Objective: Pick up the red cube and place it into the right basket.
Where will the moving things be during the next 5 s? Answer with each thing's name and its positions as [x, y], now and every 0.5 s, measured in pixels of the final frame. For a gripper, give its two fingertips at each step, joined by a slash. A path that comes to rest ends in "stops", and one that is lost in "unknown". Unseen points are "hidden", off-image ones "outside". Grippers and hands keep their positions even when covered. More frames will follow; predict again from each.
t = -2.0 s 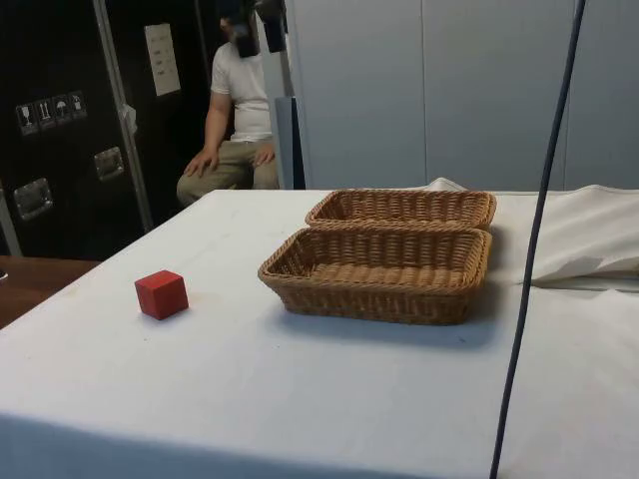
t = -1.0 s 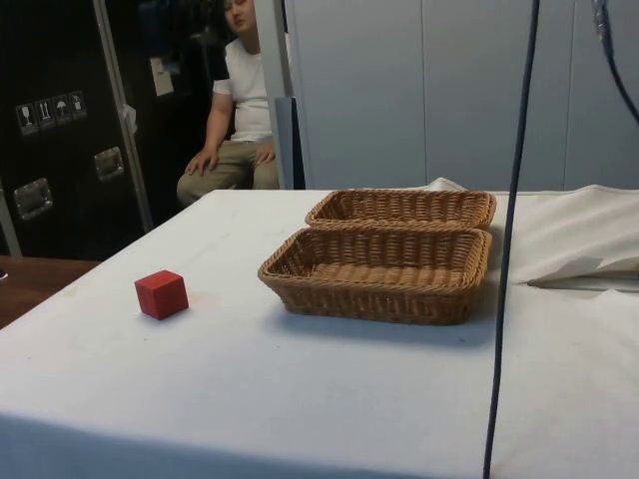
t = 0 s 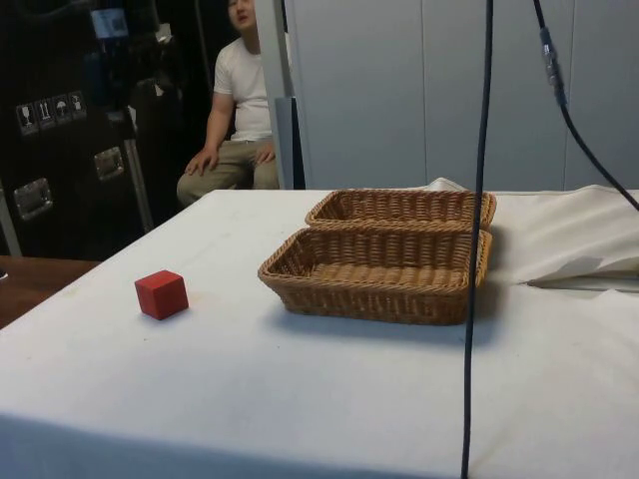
red cube: [162, 294] [162, 294] [162, 294] [162, 294] [162, 294] [162, 294] [162, 294] [162, 282] [162, 266] [162, 250] [171, 217]
robot gripper: [124, 139]/[176, 118] [96, 156]/[165, 129] [100, 193]/[166, 166] [104, 236]/[165, 211] [113, 270]/[167, 244] [119, 289]/[171, 260] [124, 305]/[175, 272] [131, 297]/[176, 266] [138, 283]/[176, 255] [145, 268]/[176, 244] [153, 234]/[186, 211]

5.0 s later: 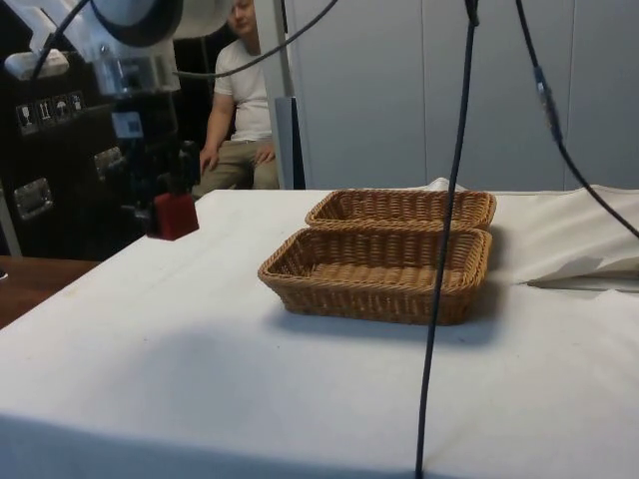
red cube: [171, 217] [192, 204] [226, 199] [260, 194] [295, 197] [327, 197] [353, 192] [376, 190] [387, 203] [388, 212] [385, 217]
robot gripper: [153, 234]/[186, 211] [174, 220]/[205, 198] [209, 214]/[238, 193] [245, 208]/[272, 189] [280, 211]/[305, 192] [314, 210]/[335, 193] [342, 206]/[361, 188] [366, 205]/[382, 186] [376, 218]/[393, 199] [377, 224]/[395, 205] [370, 215]/[395, 197]

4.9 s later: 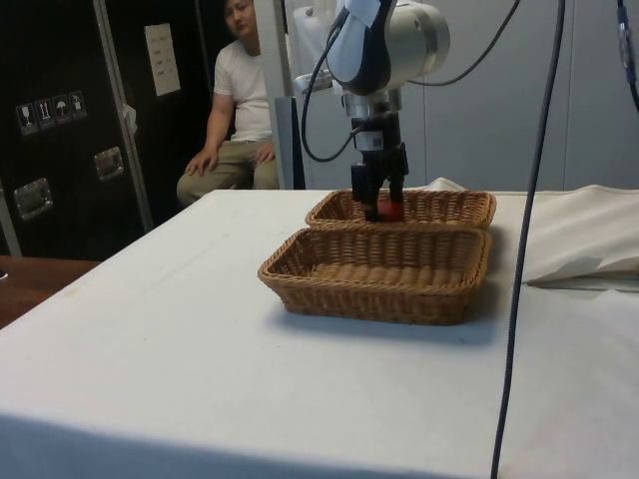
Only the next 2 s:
robot gripper: [371, 220]/[396, 201] [366, 198]/[391, 182] [356, 174]/[381, 161] [340, 155]/[364, 143] [325, 148]/[348, 137]

